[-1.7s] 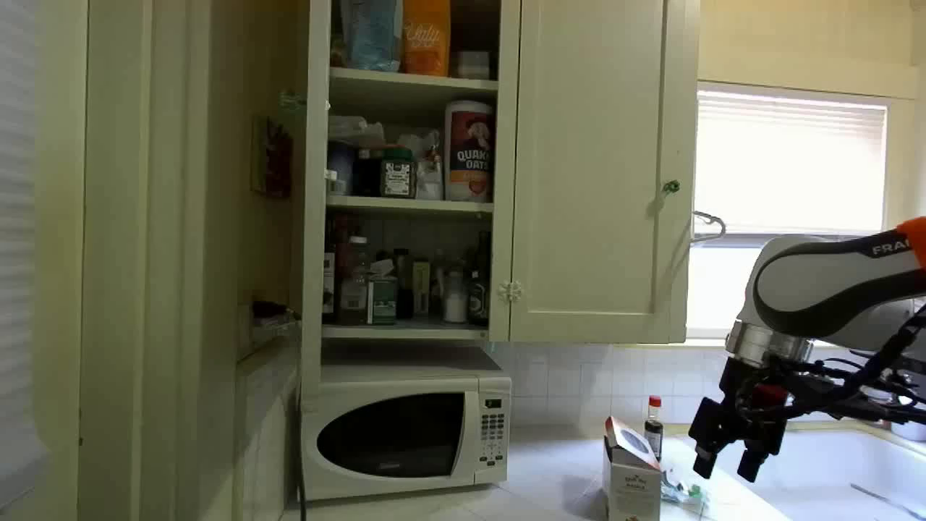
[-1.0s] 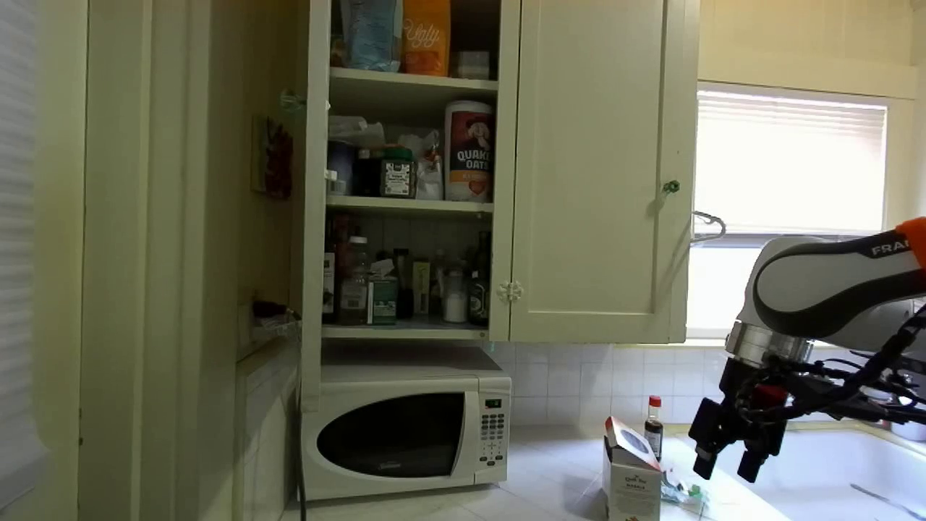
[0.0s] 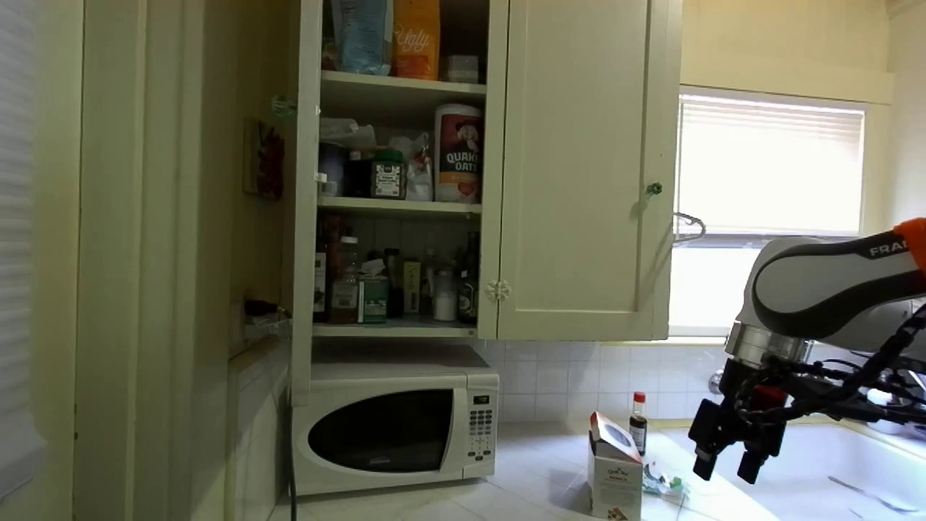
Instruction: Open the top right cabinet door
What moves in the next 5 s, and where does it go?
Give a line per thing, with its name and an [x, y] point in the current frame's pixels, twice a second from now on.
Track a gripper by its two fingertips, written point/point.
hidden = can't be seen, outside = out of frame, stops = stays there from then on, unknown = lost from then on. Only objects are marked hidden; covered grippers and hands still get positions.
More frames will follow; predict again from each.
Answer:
gripper: [740, 482]/[700, 479] [740, 481]/[699, 479] [713, 410]/[676, 409] [676, 291]/[643, 293] [665, 214]/[632, 215] [680, 190]/[646, 192] [705, 175]/[668, 177] [702, 181]/[665, 183] [698, 187]/[662, 189] [669, 189]/[635, 190] [671, 182]/[638, 183]

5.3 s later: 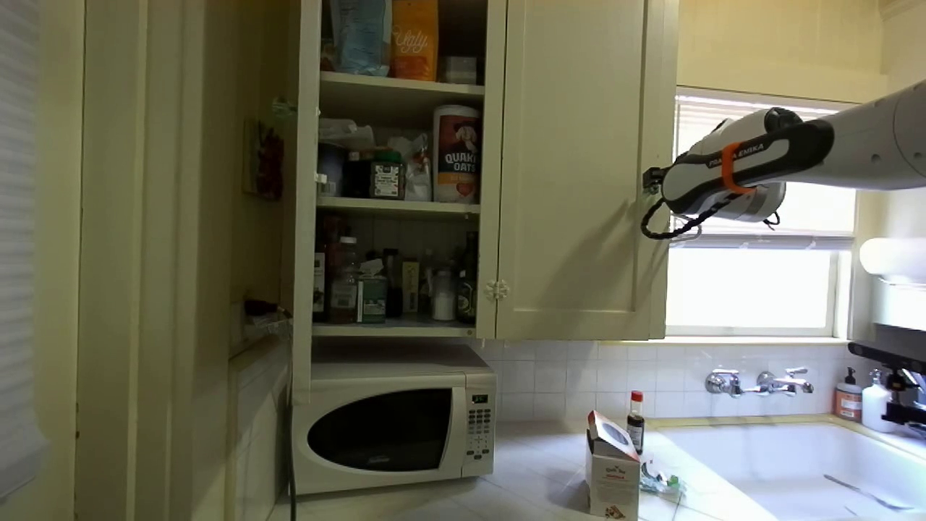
cream cabinet door with green knob: [582, 168] [582, 168] [584, 168] [591, 171] [598, 174] [599, 175] [599, 175] [599, 175] [599, 176] [597, 177] [592, 180]
gripper: [667, 184]/[644, 185] [658, 185]/[646, 186] [662, 184]/[650, 184] [678, 175]/[666, 174] [678, 147]/[667, 145] [706, 118]/[690, 115] [787, 100]/[742, 105] [769, 135]/[725, 143] [713, 162]/[678, 166] [694, 163]/[668, 160] [695, 147]/[681, 136]

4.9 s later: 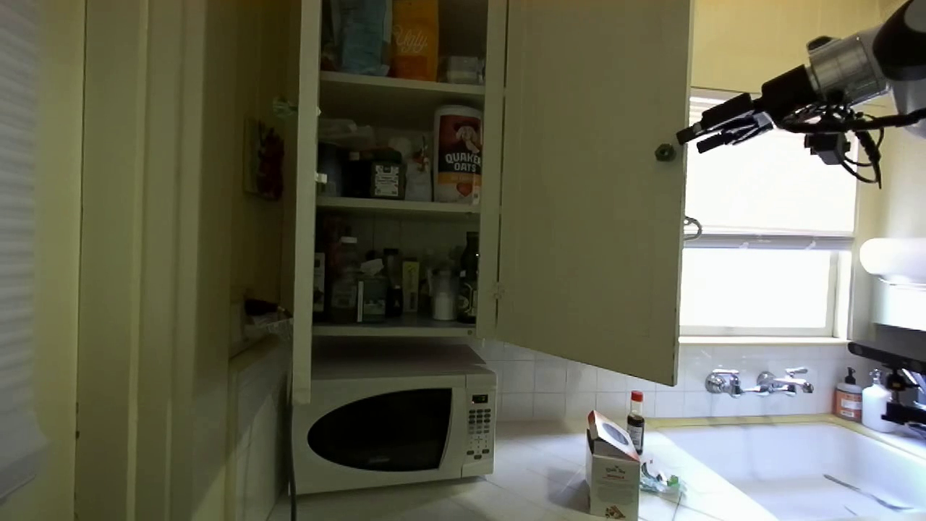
cream cabinet door with green knob: [593, 179] [588, 181] [586, 182] [570, 184] [550, 185] [554, 185] stops
gripper: [696, 150]/[678, 142] [687, 145]/[684, 126] [668, 150]/[680, 120] [606, 144]/[630, 101] [568, 157]/[597, 116] [616, 141]/[651, 104] [629, 160]/[671, 122] [649, 140]/[694, 103] [679, 122]/[721, 87] [648, 132]/[665, 113] [633, 146]/[644, 129]

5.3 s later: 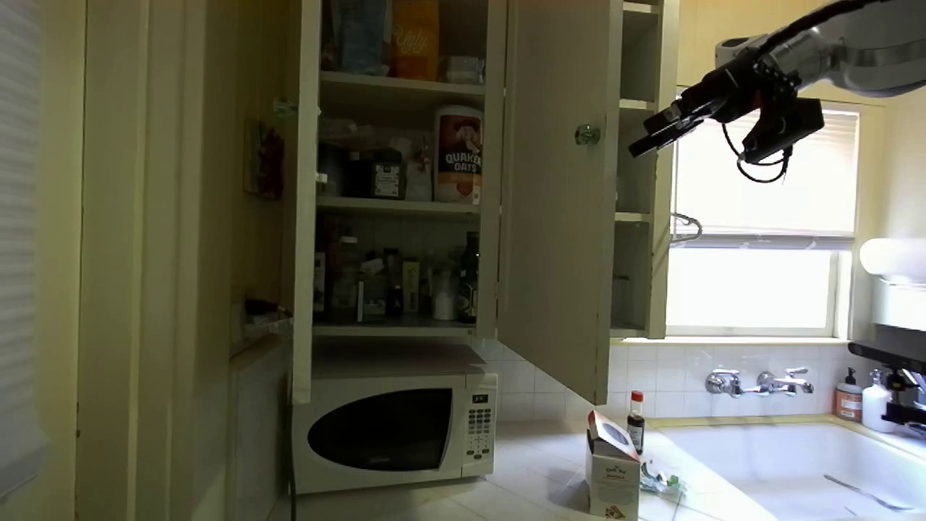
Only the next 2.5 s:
cream cabinet door with green knob: [560, 185] [560, 185] [548, 186] [539, 187] stops
gripper: [631, 153]/[646, 131] [603, 167]/[618, 139] [581, 175]/[602, 140] [566, 181]/[588, 143] [621, 153]/[653, 115] [657, 162]/[668, 145]

